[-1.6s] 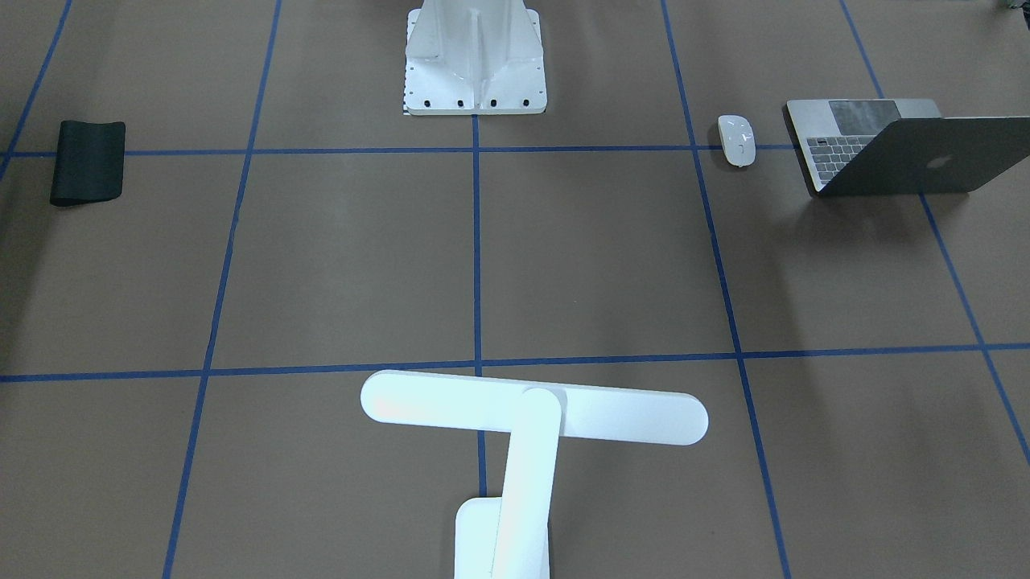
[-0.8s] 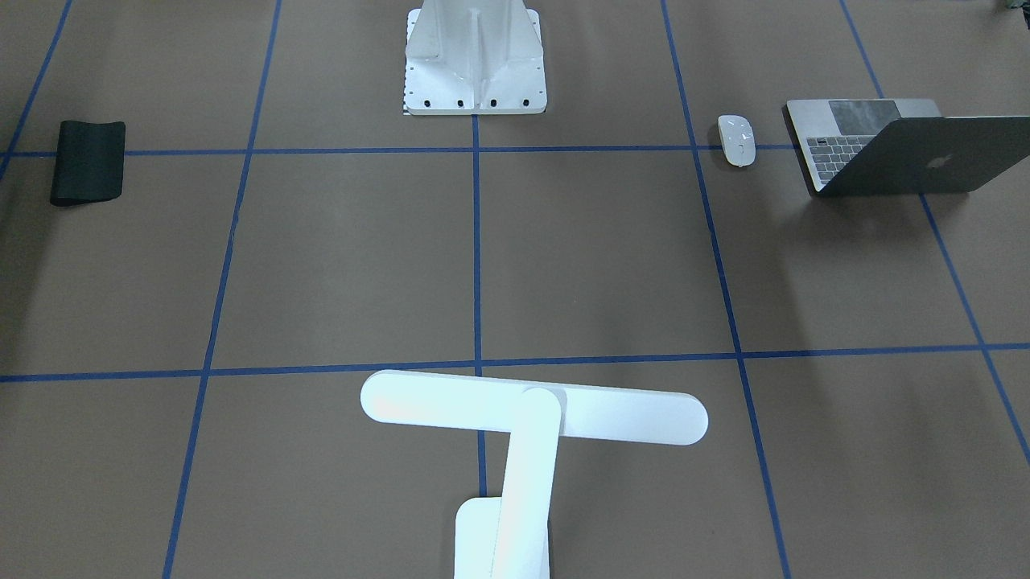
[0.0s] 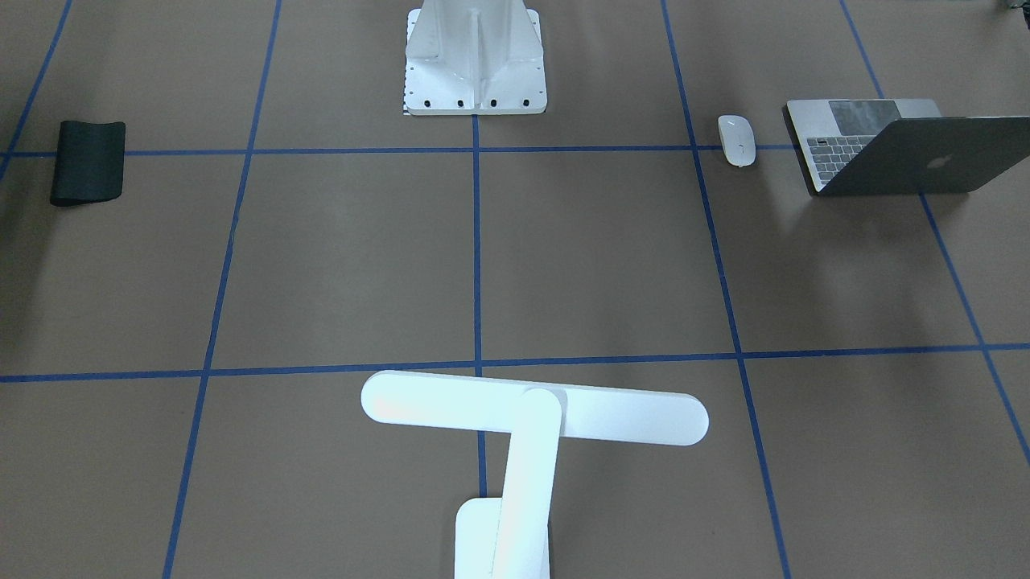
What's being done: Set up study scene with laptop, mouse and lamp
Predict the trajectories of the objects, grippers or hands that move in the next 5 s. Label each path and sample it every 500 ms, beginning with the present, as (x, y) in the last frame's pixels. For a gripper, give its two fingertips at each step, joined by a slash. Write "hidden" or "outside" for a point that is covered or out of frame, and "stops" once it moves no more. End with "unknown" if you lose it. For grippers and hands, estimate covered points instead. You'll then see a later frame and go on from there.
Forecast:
robot's left gripper: outside outside outside outside outside outside (1012, 105)/(1021, 145) (1000, 109)/(1007, 148) (993, 110)/(998, 149) (983, 124)/(986, 142) (979, 131)/(979, 136)

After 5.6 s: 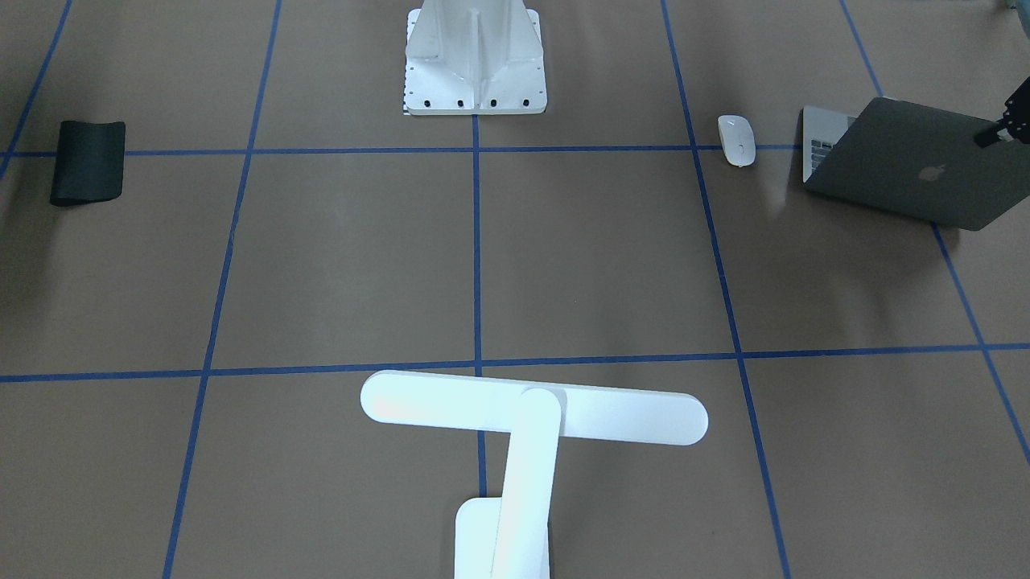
grey laptop: (916, 162) (900, 200) (877, 225) (831, 247) (734, 259) (637, 272) (564, 291) (538, 328) (524, 372) (513, 383) (502, 392)
robot's left gripper: (978, 146)/(979, 149) (991, 174)/(992, 176) (987, 203)/(988, 206) (894, 220)/(894, 224) (769, 226)/(769, 230) (663, 235)/(663, 238) (570, 277)/(570, 281) (566, 332)/(566, 335) (545, 372)/(545, 376) (518, 383)/(518, 386) (519, 383)/(519, 386)

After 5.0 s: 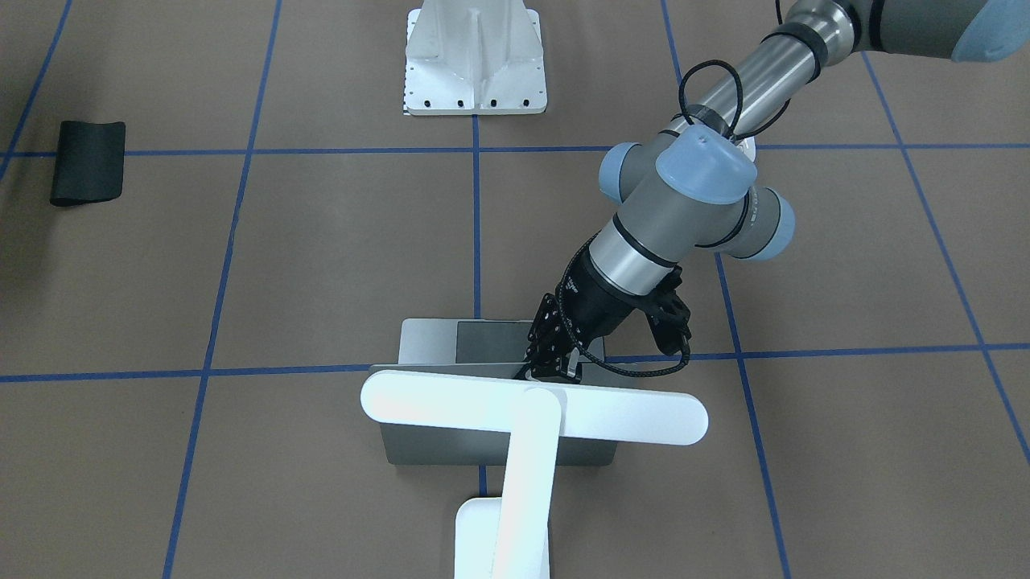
robot's left gripper: (519, 383)/(519, 386) (524, 378)/(525, 394) (557, 327)/(557, 372) (631, 274)/(621, 307) (700, 251)/(682, 273) (727, 233)/(706, 247) (730, 214)/(708, 223) (732, 207)/(709, 214) (733, 201)/(711, 207) (734, 197)/(710, 202) (788, 202)/(763, 204)
robot's right gripper: outside outside outside outside outside (51, 178)/(9, 193) (82, 169)/(43, 183) (90, 166)/(51, 180) (93, 168)/(64, 178) (85, 174)/(84, 175) (70, 181)/(69, 182)

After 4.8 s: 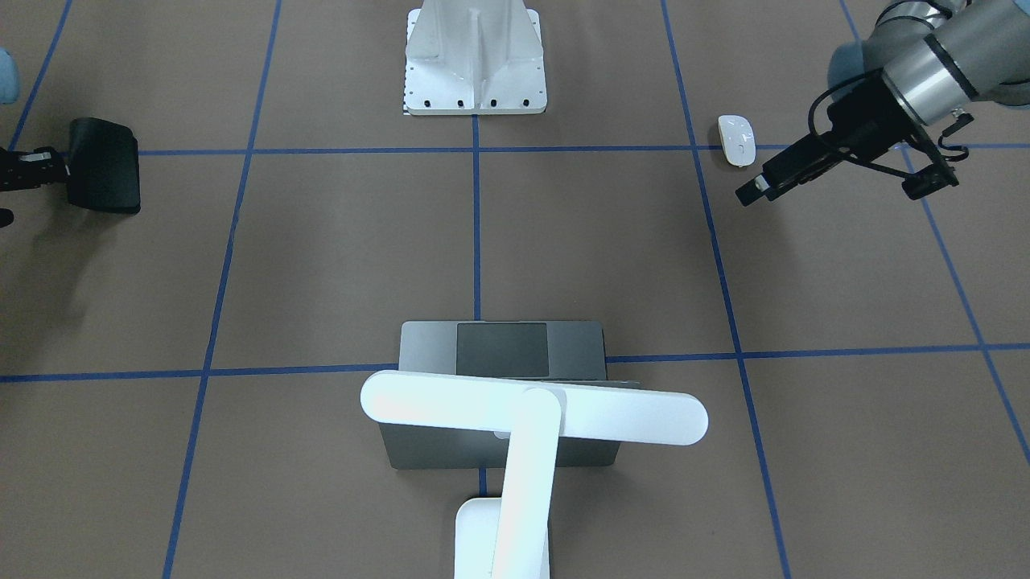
black mouse pad: (103, 166) (68, 199) (32, 233) (31, 261) (105, 278) (178, 296) (227, 316) (262, 338) (296, 359) (307, 367) (307, 367)
robot's left gripper: (762, 197)/(738, 200) (849, 216)/(821, 216) (926, 243)/(891, 241) (999, 259)/(960, 255) outside/(992, 254) outside/(994, 246) stops
robot's right gripper: (80, 177)/(80, 178) (42, 192)/(41, 192) outside outside (0, 295)/outside (138, 302)/(137, 302) (225, 300)/(223, 300) (249, 317)/(248, 317) (259, 324)/(230, 323) (279, 321)/(206, 318) (234, 319)/(161, 318)

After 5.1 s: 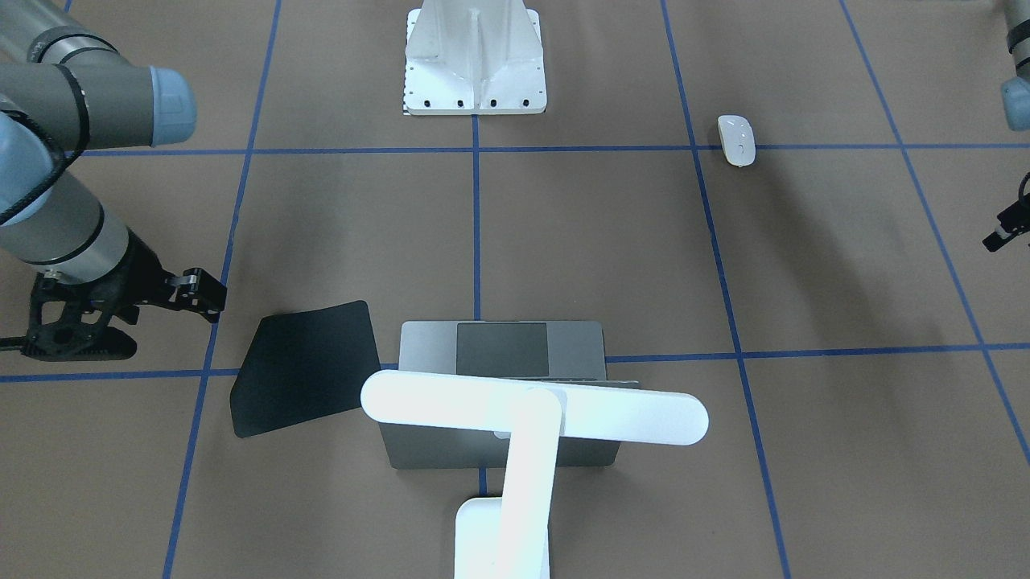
white computer mouse: (736, 140) (736, 140) (736, 140) (736, 140) (736, 140) (736, 140) (736, 140) (738, 142) (740, 143) (731, 142) (676, 150)
robot's left gripper: outside/(987, 247) (946, 226)/(905, 224) (860, 194)/(820, 196) (797, 176)/(756, 178) (768, 161)/(726, 162) (769, 143)/(727, 143) (765, 141)/(721, 142) (762, 141)/(719, 141) (751, 143)/(722, 143) (745, 140)/(717, 140) (707, 142)/(680, 139)
robot's right gripper: (212, 319)/(139, 321) (100, 309)/(23, 319) (24, 290)/outside (15, 286)/outside stops

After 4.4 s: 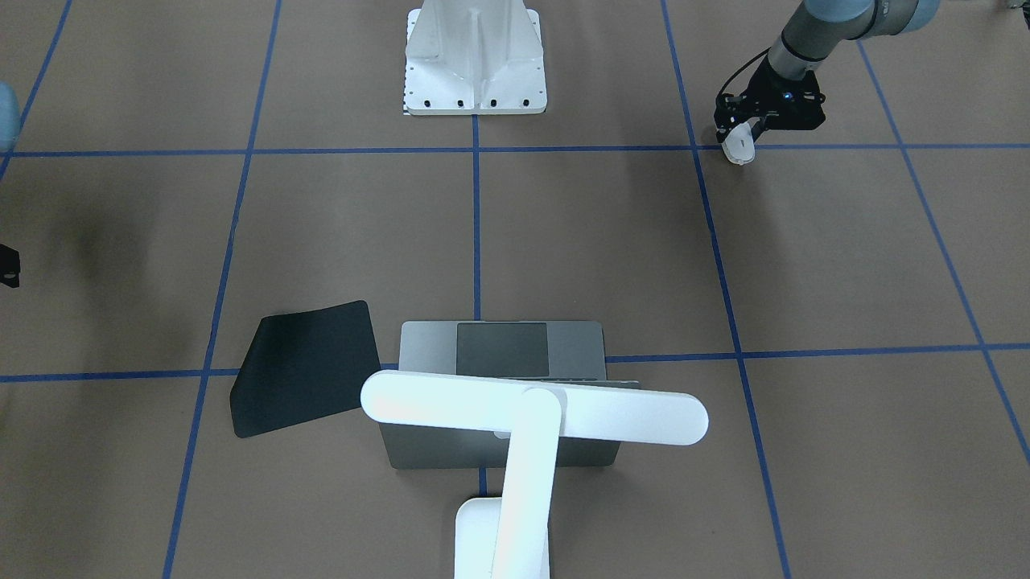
white computer mouse: (739, 142) (683, 149) (627, 156) (567, 172) (503, 194) (440, 216) (395, 253) (352, 291) (346, 304) (340, 316) (336, 325)
robot's left gripper: (747, 141)/(719, 141) (714, 141)/(686, 138) (650, 158)/(621, 154) (575, 162)/(543, 158) (502, 185)/(468, 182) (436, 230)/(399, 231) (386, 268)/(347, 271) (369, 292)/(330, 295) (352, 295)/(312, 298) (343, 294)/(297, 296) (345, 292)/(289, 294)
robot's right gripper: (15, 283)/outside (12, 281)/outside outside outside outside outside outside stops

